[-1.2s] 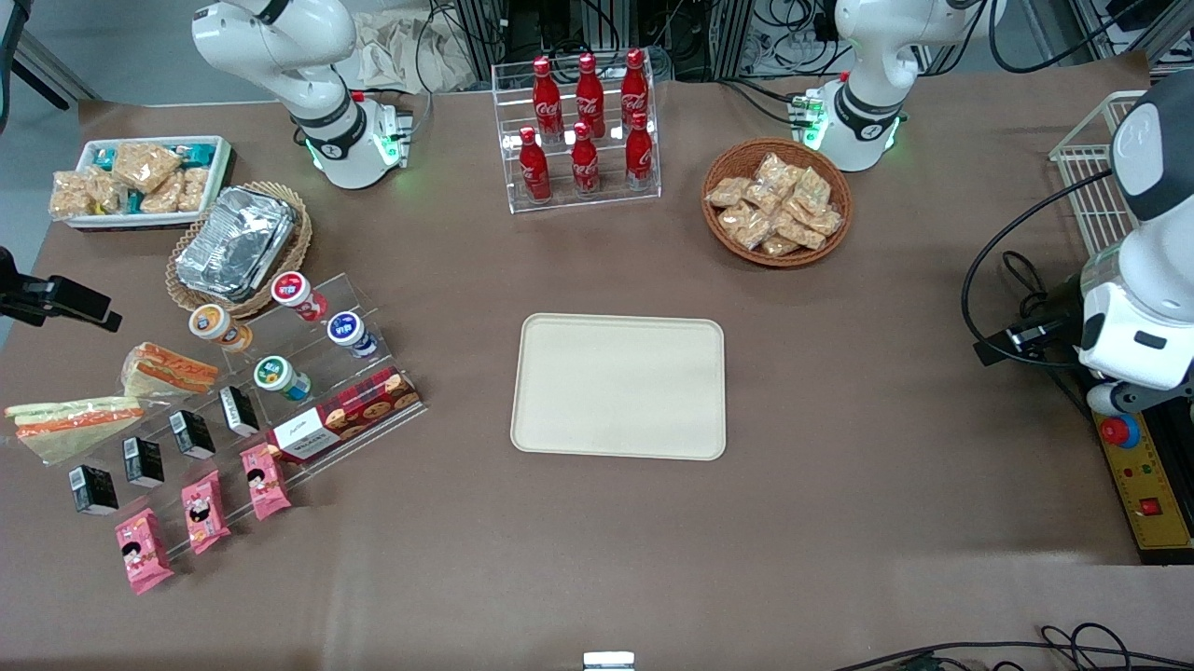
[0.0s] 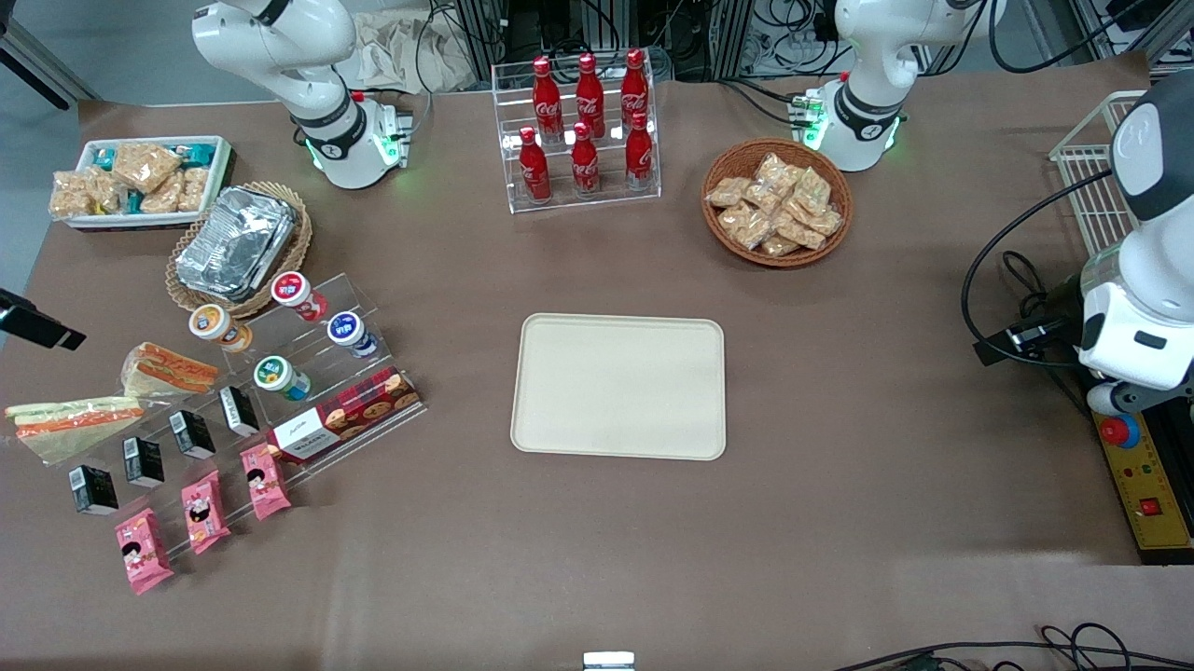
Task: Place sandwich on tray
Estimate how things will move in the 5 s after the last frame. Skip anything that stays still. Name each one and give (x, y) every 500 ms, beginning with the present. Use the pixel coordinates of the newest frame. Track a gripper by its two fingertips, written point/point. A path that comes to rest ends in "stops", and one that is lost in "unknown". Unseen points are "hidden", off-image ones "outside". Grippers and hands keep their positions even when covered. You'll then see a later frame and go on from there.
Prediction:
wrapped triangular sandwich: (71, 427) (71, 427) (71, 427) (71, 427) (71, 427) (73, 427) (75, 427) (73, 430) (30, 417) (29, 414) (116, 425)
gripper: (28, 310)/(77, 343) (35, 316)/(63, 367) (8, 354)/(22, 408) (9, 381)/(14, 436) (33, 394)/(32, 448) (44, 408)/(44, 460) (57, 415)/(58, 457) (59, 426)/(61, 447) outside/(2, 428) outside/(11, 431) (104, 429)/(124, 433)

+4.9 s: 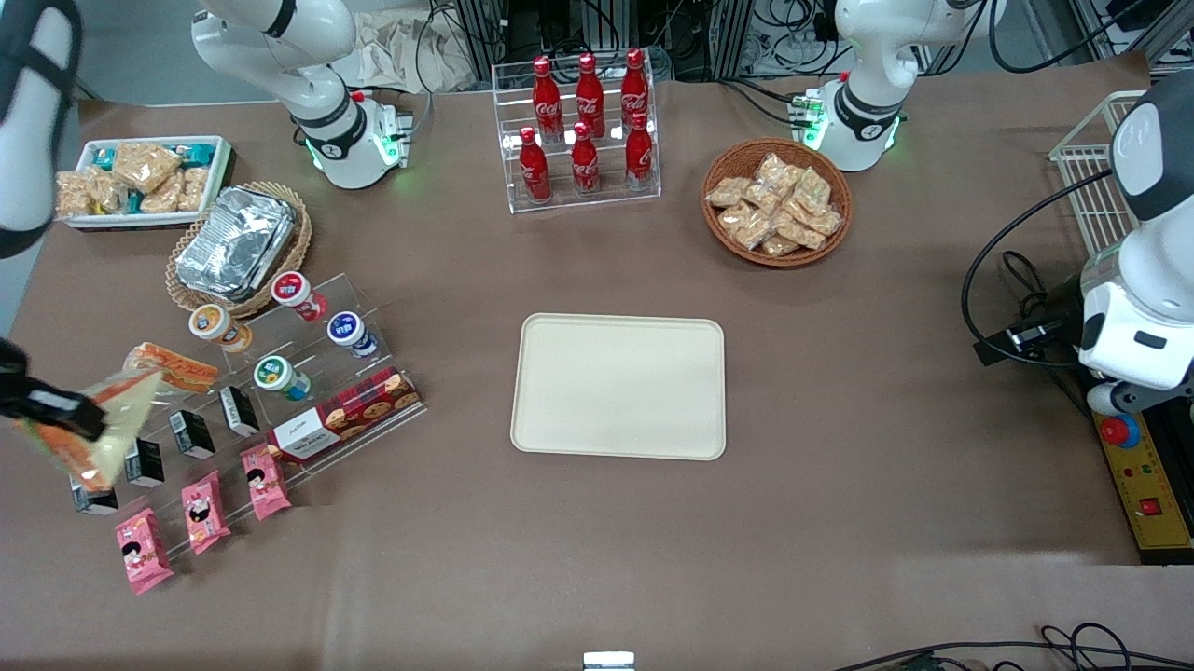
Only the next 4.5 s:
wrapped triangular sandwich: (97, 425) (279, 430) (420, 420) (553, 408) (592, 409) (599, 416) stops
gripper: (89, 429)/(108, 433) (252, 417)/(272, 415) (455, 394)/(468, 388) (561, 405)/(570, 397) (606, 411)/(612, 402) (612, 406)/(615, 396) (615, 425)/(617, 415) (611, 435)/(622, 408) (594, 431)/(619, 384) (379, 442)/(428, 393)

